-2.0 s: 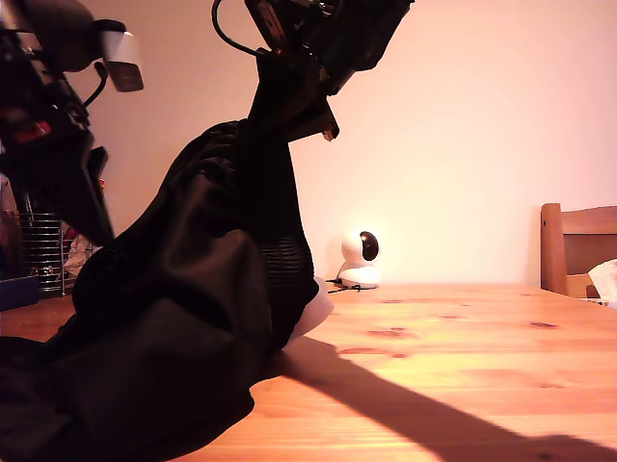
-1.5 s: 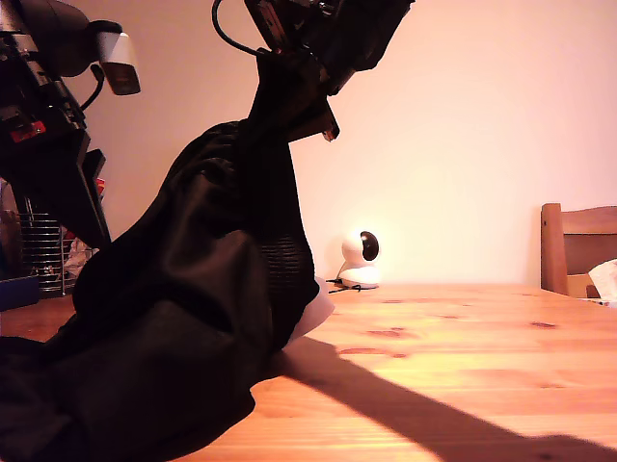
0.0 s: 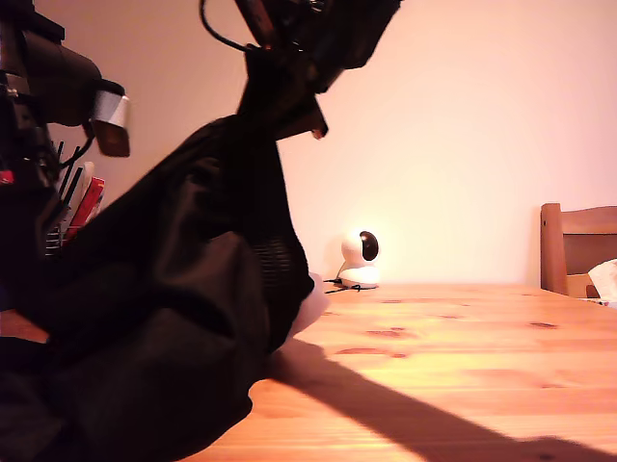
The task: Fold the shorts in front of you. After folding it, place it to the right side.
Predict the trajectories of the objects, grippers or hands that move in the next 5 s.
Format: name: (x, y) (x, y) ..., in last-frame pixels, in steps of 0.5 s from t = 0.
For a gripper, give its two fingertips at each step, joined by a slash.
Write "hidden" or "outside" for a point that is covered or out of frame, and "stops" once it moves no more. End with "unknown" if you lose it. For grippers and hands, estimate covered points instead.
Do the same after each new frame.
black shorts with white lining: (148, 313) (121, 298) (101, 303) (90, 319) (79, 334) (75, 347) (81, 355) (83, 357) (84, 359) stops
left gripper: (27, 310)/(33, 305) (0, 279)/(0, 275) (0, 265)/(0, 261) (2, 265)/(6, 261) (4, 265)/(11, 262) (9, 257)/(22, 253) (19, 239)/(42, 231) (14, 249)/(31, 239) (5, 265)/(12, 255) (6, 239)/(8, 230) (22, 151)/(27, 143)
right gripper: (228, 154)/(233, 159) (212, 149)/(218, 154) (174, 145)/(180, 150) (115, 170)/(121, 177) (55, 195)/(62, 203) (49, 204)/(59, 219) (125, 190)/(142, 218) (109, 212)/(124, 234) (71, 242)/(81, 254) (60, 276)/(68, 281) (90, 315)/(99, 320)

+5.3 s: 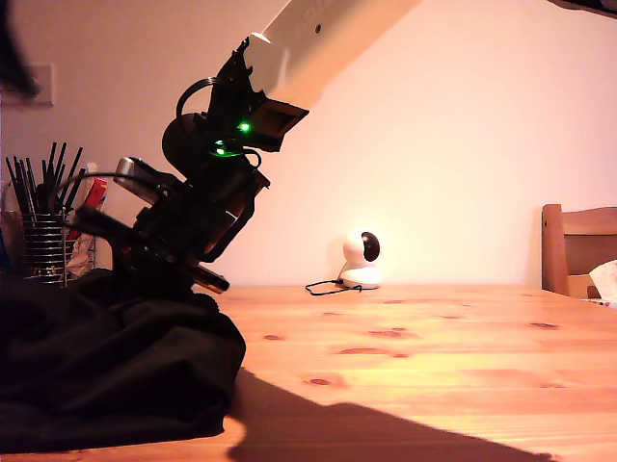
black shorts with white lining: (89, 361) (106, 368) (206, 353) (253, 340) (256, 336) (244, 336) (242, 337) (241, 337) (239, 339) (228, 341) (178, 349)
left gripper: (31, 98)/(39, 91) (12, 128)/(20, 121) (30, 120)/(37, 114) (36, 131)/(43, 123) (41, 136)/(48, 127) (85, 169)/(93, 162) (183, 224)/(191, 217) (265, 289)/(273, 277) (275, 340)/(282, 326) (238, 374)/(244, 362) (125, 373)/(133, 364)
right gripper: (108, 339)/(118, 344) (133, 346)/(143, 349) (246, 351)/(255, 351) (282, 346)/(291, 347) (280, 342)/(289, 344) (268, 244)/(275, 247) (314, 202)/(319, 204) (344, 215)/(349, 218) (343, 214)/(349, 217) (341, 213)/(346, 216) (328, 210)/(334, 213)

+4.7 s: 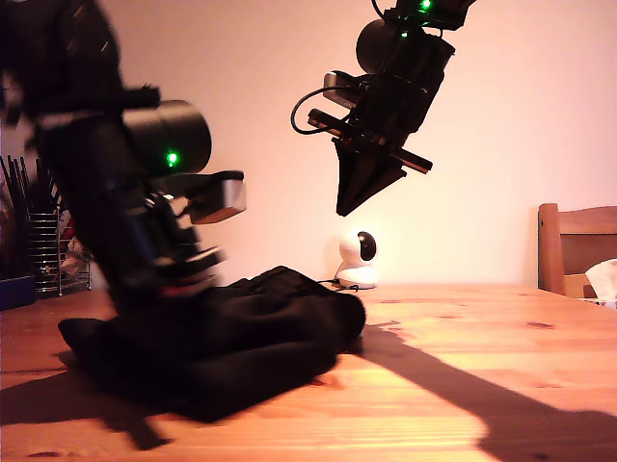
black shorts with white lining: (211, 345) (155, 351) (133, 354) (133, 354) (133, 354) (133, 354) (133, 354) (133, 354) (130, 352) (121, 348) (114, 340)
left gripper: (201, 382)/(207, 373) (75, 367)/(83, 358) (82, 291)/(92, 288) (120, 201)/(128, 196) (40, 248)/(49, 241) outside outside outside outside outside (22, 250)/(28, 244)
right gripper: (337, 213)/(343, 216) (322, 208)/(328, 211) (316, 206)/(322, 211) (316, 220)/(322, 223) (324, 241)/(330, 244) (306, 279)/(326, 290) (288, 317)/(322, 335) (273, 337)/(316, 360) (267, 325)/(308, 348) (266, 303)/(306, 326) (264, 277)/(302, 300)

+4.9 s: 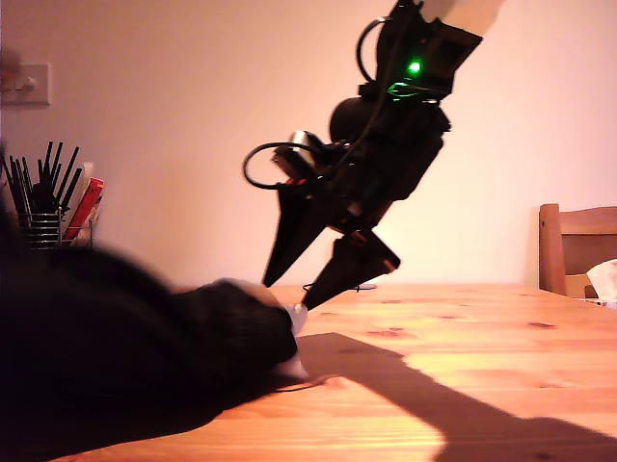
black shorts with white lining: (114, 345) (116, 320) (106, 286) (79, 306) (88, 284) (90, 272) (77, 271) (98, 282) (119, 293) (140, 303) (118, 310)
left gripper: (19, 258)/(26, 252) (31, 218)/(37, 212) (86, 182)/(91, 177) (67, 227)/(73, 222) (70, 190)/(76, 185) (89, 159)/(94, 154) (105, 146)/(110, 142) (72, 159)/(77, 154) (38, 172)/(44, 166) (5, 185)/(12, 178) (0, 218)/(4, 213)
right gripper: (265, 286)/(304, 309) (260, 243)/(293, 265) (229, 194)/(258, 220) (216, 191)/(245, 217) (180, 221)/(208, 226) (158, 226)/(191, 212) (145, 330)/(166, 313) (183, 309)/(200, 295) (220, 288)/(234, 276) (258, 268)/(268, 258) (209, 257)/(218, 251)

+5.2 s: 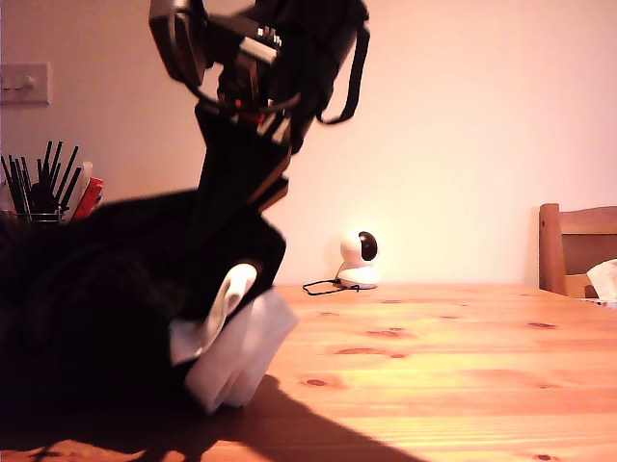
black shorts with white lining: (116, 313) (101, 368) (91, 365) (78, 351) (78, 341) (70, 325) (66, 323) (67, 324) (72, 325) (85, 329) (111, 339)
left gripper: (0, 236)/(6, 230) (24, 313)/(29, 307) (24, 334)/(30, 327) (17, 327)/(24, 320) (36, 290)/(42, 284) (58, 243)/(65, 237) (61, 243)/(67, 237) (61, 243)/(67, 237) (60, 245)/(67, 239) (47, 261)/(56, 254) (14, 298)/(31, 289)
right gripper: (193, 252)/(202, 246) (167, 347)/(175, 343) (158, 338)/(171, 337) (175, 321)/(199, 330) (169, 279)/(195, 295) (143, 257)/(169, 278) (82, 220)/(106, 243) (66, 242)/(84, 253) (104, 304)/(118, 310) (142, 346)/(152, 346) (178, 356)/(188, 351)

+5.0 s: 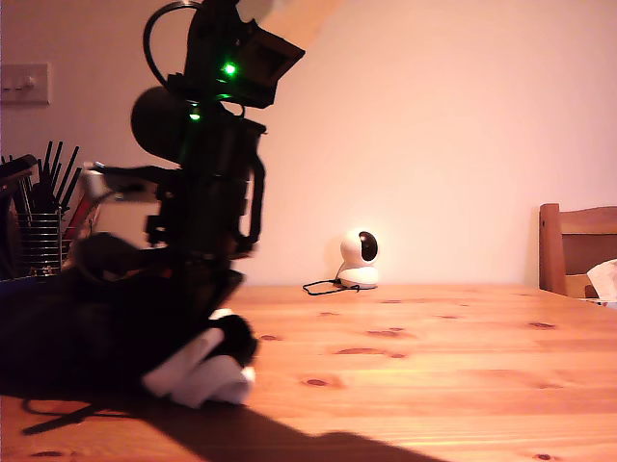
black shorts with white lining: (111, 339) (200, 331) (238, 324) (242, 318) (244, 317) (245, 318) (245, 321) (262, 326) (336, 328) (457, 332) (535, 336)
left gripper: (14, 298)/(31, 289) (14, 288)/(31, 278) (17, 282)/(32, 273) (20, 280)/(34, 270) (41, 248)/(53, 236) (79, 217)/(88, 210) (122, 211)/(129, 203) (131, 211)/(137, 203) stops
right gripper: (178, 356)/(188, 351) (245, 357)/(255, 353) (264, 312)/(273, 310) (252, 237)/(258, 238) (195, 171)/(201, 173) (189, 208)/(196, 211) (235, 304)/(252, 308) (275, 344)/(288, 346) (359, 355)/(368, 354) (488, 361)/(498, 359) (578, 368)/(588, 366)

